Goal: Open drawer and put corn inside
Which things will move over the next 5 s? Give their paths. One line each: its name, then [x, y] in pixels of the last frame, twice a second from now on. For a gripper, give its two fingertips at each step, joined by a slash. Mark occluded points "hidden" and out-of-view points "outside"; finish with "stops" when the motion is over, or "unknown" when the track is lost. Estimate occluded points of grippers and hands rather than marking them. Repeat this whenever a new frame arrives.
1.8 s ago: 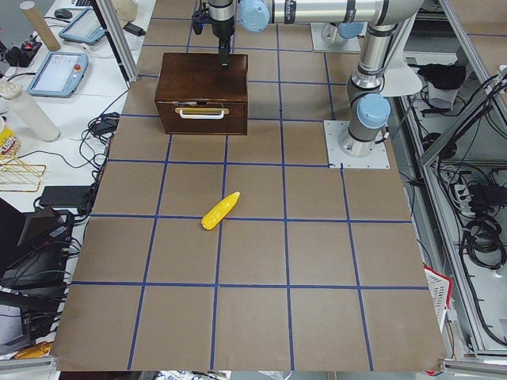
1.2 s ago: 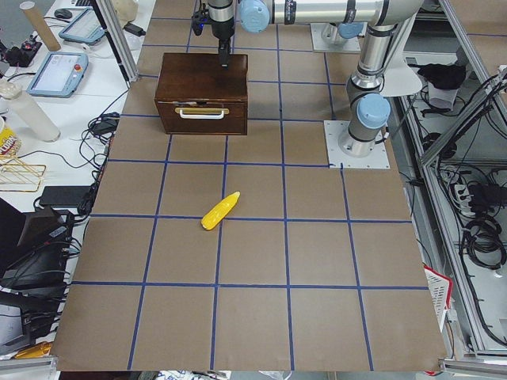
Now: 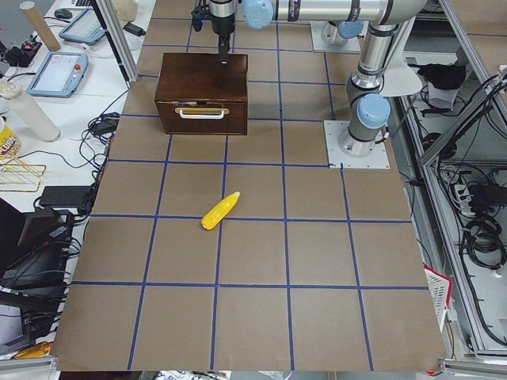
robot's left gripper: [225, 68]/[227, 52] [221, 82]/[220, 65] [209, 108]/[209, 89] [200, 130]/[202, 109] [196, 136]/[198, 114] stops

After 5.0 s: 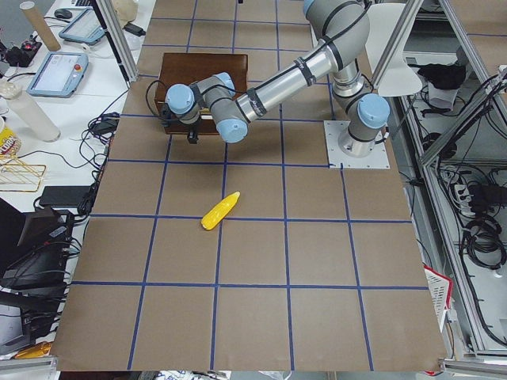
wooden drawer with white handle: [203, 114] [203, 114] [203, 114] [203, 115] [203, 115] [203, 117] [202, 119] [202, 121] [202, 122] stops
robot's left gripper: [196, 138]/[197, 117] [196, 139]/[198, 118] [195, 140]/[198, 118] [195, 140]/[198, 119] [194, 142]/[198, 121] [194, 145]/[198, 123] [194, 148]/[198, 127] [194, 152]/[199, 130] [194, 154]/[199, 133] [191, 155]/[197, 134] [192, 160]/[197, 139]

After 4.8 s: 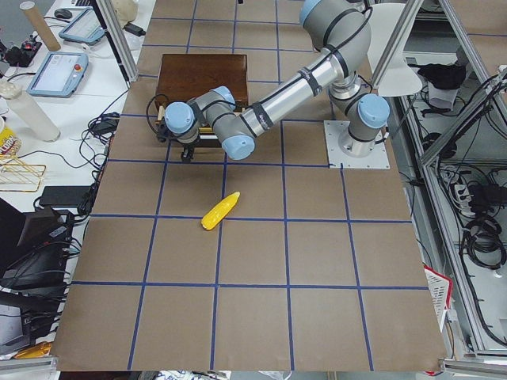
robot's left gripper: [191, 157]/[197, 136] [192, 162]/[197, 140] [191, 163]/[196, 141] [190, 167]/[196, 145] [188, 168]/[195, 146] [188, 168]/[192, 145] [201, 189]/[197, 166] [212, 201]/[202, 181] [219, 210]/[207, 192] [221, 214]/[209, 197] [223, 216]/[211, 199]

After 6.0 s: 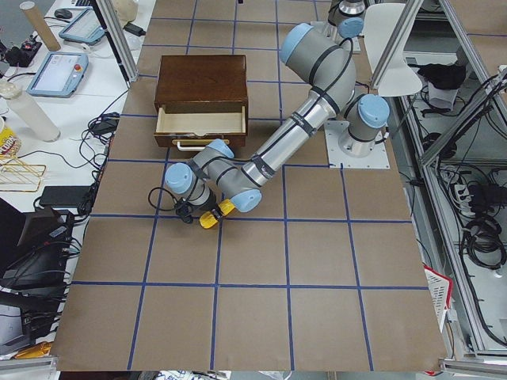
yellow corn cob: [219, 211] [210, 200] [201, 188] [192, 171] [185, 142] [182, 120] [186, 111] [190, 113] [194, 117] [197, 122] [196, 126]
robot's left gripper: [224, 217]/[216, 206] [219, 214]/[213, 207] [204, 202]/[200, 194] [191, 175]/[189, 170] [182, 146]/[181, 141] [179, 120]/[180, 114] [183, 112]/[184, 107] [191, 117]/[192, 112] [196, 123]/[197, 118] [195, 127]/[197, 119] [192, 129]/[196, 111]

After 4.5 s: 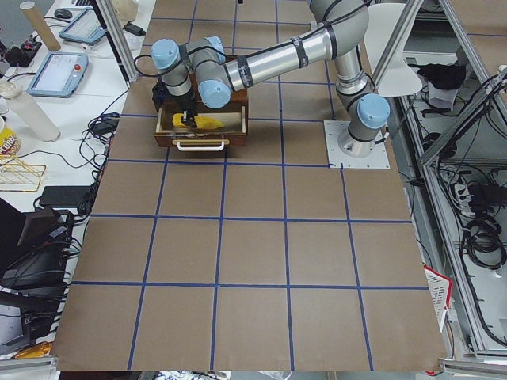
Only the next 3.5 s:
robot's left gripper: [195, 127]/[197, 119] [192, 129]/[196, 111] [188, 117]/[192, 98] [190, 98]/[194, 79] [201, 83]/[204, 65] [213, 75]/[216, 58] [220, 76]/[223, 60] [219, 75]/[221, 60]

